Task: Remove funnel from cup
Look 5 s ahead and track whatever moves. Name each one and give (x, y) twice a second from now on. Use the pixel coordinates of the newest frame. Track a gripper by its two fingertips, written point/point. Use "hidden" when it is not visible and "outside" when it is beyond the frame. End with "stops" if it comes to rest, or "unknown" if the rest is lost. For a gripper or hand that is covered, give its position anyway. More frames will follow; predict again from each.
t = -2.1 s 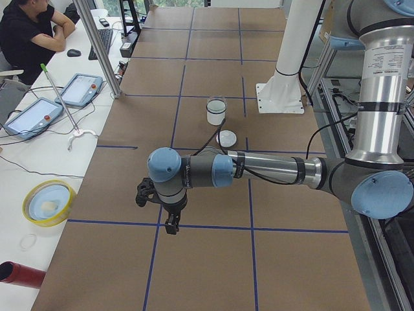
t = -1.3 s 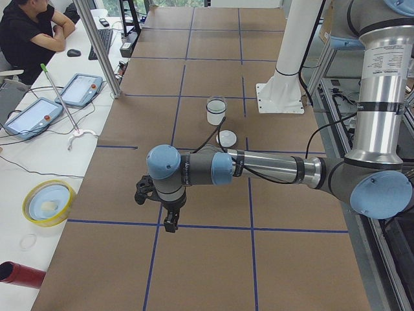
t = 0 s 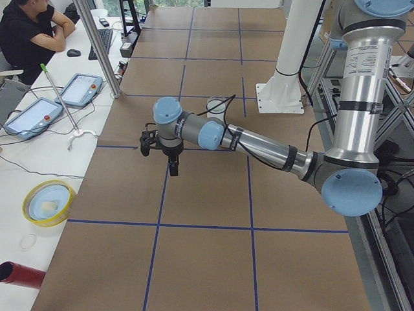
clear glass funnel: (216, 105) (216, 105) (216, 105) (216, 105) (216, 105) (216, 105) (216, 105) (216, 105) (217, 103) (213, 100) (191, 104)
black two-finger gripper: (173, 176)/(174, 171) (188, 137)/(186, 133) (206, 103)/(203, 100) (216, 97)/(212, 95) (219, 98)/(214, 96) (219, 100)/(213, 99) (216, 102)/(213, 100) (214, 100)/(212, 99) (212, 98)/(211, 96) (207, 96)/(206, 94) (187, 101)/(186, 99)

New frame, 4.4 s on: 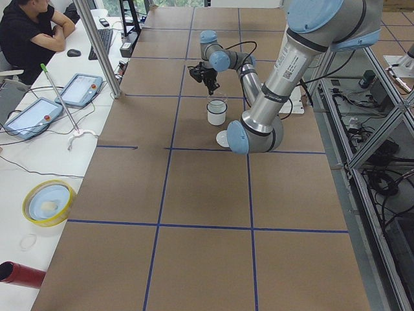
clear glass funnel: (217, 99) (195, 103) (174, 107) (153, 111) (156, 117) (161, 120) (164, 121) stops
black two-finger gripper: (212, 95)/(210, 93) (192, 100)/(190, 98) (172, 106)/(170, 103) (153, 111)/(152, 109) (156, 120)/(154, 117) (161, 123)/(159, 120) (164, 125)/(162, 122) (163, 126)/(161, 122) (163, 124)/(160, 119) (164, 118)/(161, 113) (185, 116)/(183, 112)

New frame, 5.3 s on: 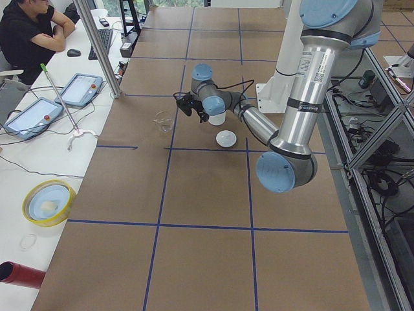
white round lid: (226, 138) (226, 138) (226, 138) (226, 138) (225, 136) (224, 134) (224, 125) (223, 117) (221, 112) (219, 107) (217, 103)
black two-finger gripper: (203, 122)/(200, 118) (216, 129)/(212, 125) (229, 136)/(224, 131) (233, 138)/(227, 134) (230, 136)/(225, 132) (227, 133)/(222, 130) (227, 123)/(222, 120) (227, 115)/(221, 112) (225, 109)/(218, 107) (222, 103)/(216, 101) (220, 100)/(215, 98)

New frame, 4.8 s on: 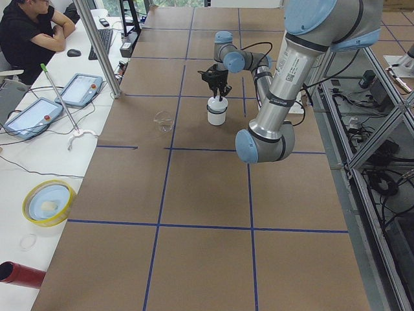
black two-finger gripper: (221, 100)/(215, 98) (220, 101)/(214, 99) (220, 102)/(214, 99) (218, 102)/(213, 99) (216, 101)/(211, 97) (213, 101)/(208, 95) (185, 142)/(183, 137) (157, 184)/(158, 178) (147, 204)/(149, 197) (144, 235)/(147, 228) (158, 241)/(160, 235)

